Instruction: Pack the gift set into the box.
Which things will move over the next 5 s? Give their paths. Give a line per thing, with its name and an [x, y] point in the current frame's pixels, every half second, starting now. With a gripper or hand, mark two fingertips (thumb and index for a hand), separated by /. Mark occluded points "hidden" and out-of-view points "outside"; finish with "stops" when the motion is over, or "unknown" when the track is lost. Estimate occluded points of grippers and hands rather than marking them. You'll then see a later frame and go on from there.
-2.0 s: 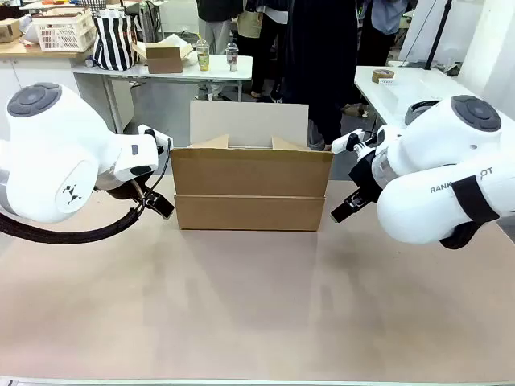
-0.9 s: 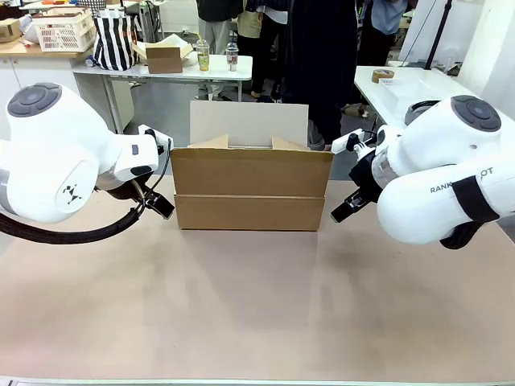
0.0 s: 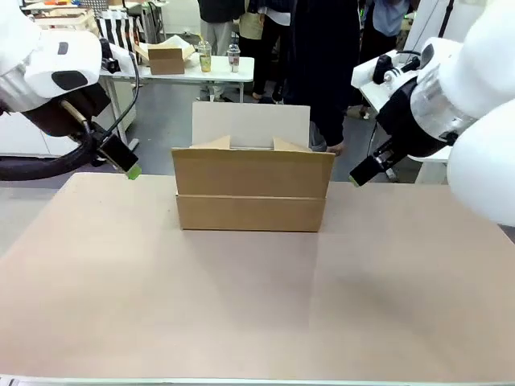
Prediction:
gray CAMPUS pencil case: hidden hidden [433, 115] [433, 115] [433, 115] [433, 115] [433, 115] [433, 115] [433, 115] [433, 115] [439, 91]
small white box: hidden hidden [426, 127] [426, 127] [426, 127] [468, 88] [422, 77] [400, 92] stops
hand on the left: [344, 150]/[338, 156] [342, 148]/[336, 154] [354, 143]/[349, 151] [404, 125]/[401, 136] [439, 124]/[433, 133] [478, 84]/[472, 96] [432, 73]/[426, 84] [410, 88]/[406, 97] [460, 79]/[464, 86] [439, 112]/[433, 123] [447, 85]/[439, 96]
robot's left gripper: [133, 179]/[102, 158] [143, 195]/[116, 175] [94, 127]/[96, 135] [56, 90]/[66, 117] [56, 96]/[67, 120] [96, 75]/[87, 97] [186, 79]/[153, 88] [189, 78]/[157, 87] [230, 98]/[194, 104] [248, 131]/[211, 127] [244, 167]/[211, 161]
robot's right gripper: [387, 160]/[353, 183] [370, 172]/[337, 186] [405, 92]/[390, 55] [449, 59]/outside [448, 62]/[452, 3] stops

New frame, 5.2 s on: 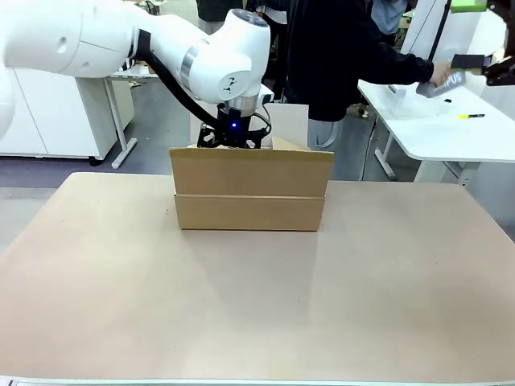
gray CAMPUS pencil case: [441, 82] [422, 89] [414, 92] stops
hand on the left: [451, 74]/[442, 85] [438, 80]/[434, 90] [433, 74]/[433, 81] [410, 78]/[411, 86] outside outside [319, 146]/[315, 152] [327, 144]/[322, 151] [323, 145]/[318, 151] [319, 145]/[314, 152] [315, 145]/[311, 152]
hand on the right: outside outside outside outside [418, 70]/[425, 70] [423, 74]/[431, 75] [433, 81]/[440, 84] [413, 82]/[418, 80] [429, 85]/[435, 84] [444, 87]/[451, 89] [459, 101]/[468, 105]
robot's left gripper: [243, 166]/[210, 160] [232, 162]/[199, 156] [223, 164]/[192, 157] [218, 161]/[187, 152] [205, 136]/[172, 125] [181, 137]/[147, 128] [166, 135]/[130, 131] [161, 149]/[126, 152] [160, 147]/[131, 159] stops
robot's right gripper: [449, 63]/[453, 3] [449, 63]/[454, 4] [450, 63]/[454, 4] [450, 63]/[454, 3] [449, 62]/[455, 2] [449, 62]/[454, 2] [450, 62]/[455, 1] [450, 62]/[455, 1] [450, 62]/[455, 1] [449, 63]/[452, 4] [371, 106]/[340, 80]

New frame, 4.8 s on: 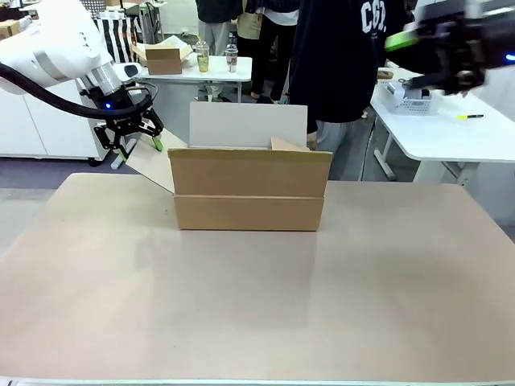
yellow and black highlighter: [472, 116] [472, 109] [469, 84] [446, 94] [423, 104] [420, 108] [421, 109] [421, 109] hidden hidden hidden
hand on the right: [457, 92]/[464, 96] [464, 104]/[473, 107] [469, 82]/[477, 81] [445, 88]/[452, 88] [421, 93]/[427, 96] outside outside outside outside outside outside
robot's right gripper: [403, 88]/[383, 50] [356, 117]/[320, 109] [355, 123]/[319, 119] [325, 144]/[292, 149] [325, 145]/[290, 155] [323, 147]/[289, 156] [297, 153]/[265, 162] [304, 159]/[273, 171] [311, 159]/[281, 172] [315, 155]/[285, 169] [333, 138]/[301, 153]

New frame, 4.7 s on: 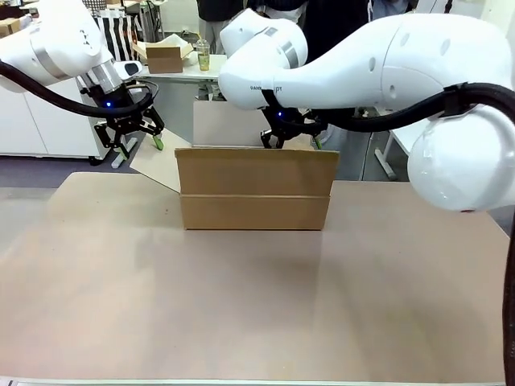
white plastic basket: hidden [378, 92] [344, 94] [300, 96] [274, 85] [264, 78] [253, 78] [258, 78] [260, 73] [257, 96] [256, 143]
gray CAMPUS pencil case: hidden [385, 90] [349, 93] [303, 96] [278, 87] [268, 79] [257, 77] [261, 77] [264, 70] [262, 94] [261, 144]
yellow and black highlighter: hidden [385, 106] hidden hidden [249, 100] [237, 90] [226, 92] [231, 91] [231, 86] [228, 79] hidden
hand on the left: outside outside outside [263, 84]/[260, 96] [237, 72]/[230, 80] [223, 62]/[215, 72] [205, 62]/[203, 76] [211, 62]/[207, 76] [211, 56]/[207, 70] [205, 78]/[200, 90] [206, 138]/[198, 146]
hand on the right: outside outside outside outside outside [310, 68]/[317, 78] [292, 62]/[303, 71] [297, 62]/[308, 70] [302, 55]/[312, 63] [307, 79]/[315, 87] [305, 143]/[314, 149]
robot's right gripper: [319, 148]/[288, 162] [343, 132]/[310, 148] [367, 118]/[331, 134] [370, 119]/[334, 135] [366, 130]/[330, 141] [374, 158]/[338, 161] [374, 168]/[338, 169] stops

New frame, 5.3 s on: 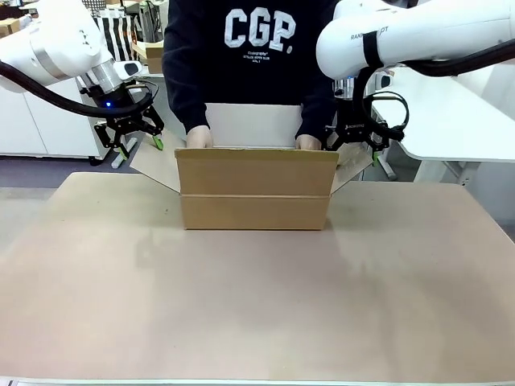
hand on the left: [209, 160]/[200, 169] [212, 91]/[215, 98] outside outside outside outside outside outside [184, 149]/[173, 164] [192, 139]/[184, 151] [194, 143]/[187, 150]
hand on the right: [300, 160]/[309, 168] [308, 115]/[307, 120] outside outside outside outside outside outside [325, 149]/[335, 164] [313, 137]/[319, 151] [310, 143]/[315, 151]
robot's left gripper: [161, 149]/[129, 158] [161, 149]/[129, 158] [161, 149]/[129, 158] [161, 149]/[129, 158] [161, 149]/[129, 158] [161, 149]/[129, 158] [161, 148]/[129, 157] [148, 53]/[120, 71] [94, 65]/[94, 99] [97, 89]/[95, 123] [97, 88]/[95, 121]
robot's right gripper: [373, 167]/[336, 168] [373, 167]/[336, 168] [373, 167]/[336, 168] [373, 167]/[336, 168] [373, 167]/[336, 168] [373, 167]/[336, 168] [369, 168]/[333, 168] [363, 114]/[321, 110] [416, 117]/[388, 82] [466, 128]/[468, 80] [455, 123]/[453, 76]

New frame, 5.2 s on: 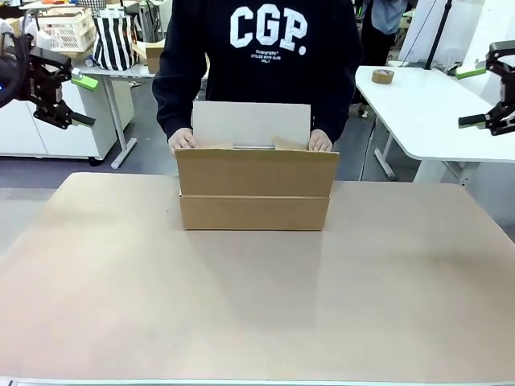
brown cardboard box: [254, 178] [255, 182] [255, 187] [255, 188] [255, 188] [261, 193] [270, 200] [266, 215] [260, 236] stops
hand on the left: [195, 146]/[188, 151] [202, 147]/[191, 152] [209, 148]/[194, 153] [227, 158]/[212, 162] [234, 167]/[218, 183] [239, 159]/[220, 178] [249, 143]/[233, 156] [241, 154]/[233, 165] [239, 166]/[231, 179] stops
hand on the right: [310, 147]/[315, 152] [288, 146]/[297, 151] [267, 145]/[279, 151] [265, 145]/[275, 154] [269, 152]/[280, 160] [276, 155]/[286, 162] [286, 150]/[291, 162] [280, 152]/[287, 165] [286, 167]/[292, 179] [291, 170]/[307, 176] [291, 170]/[307, 177]

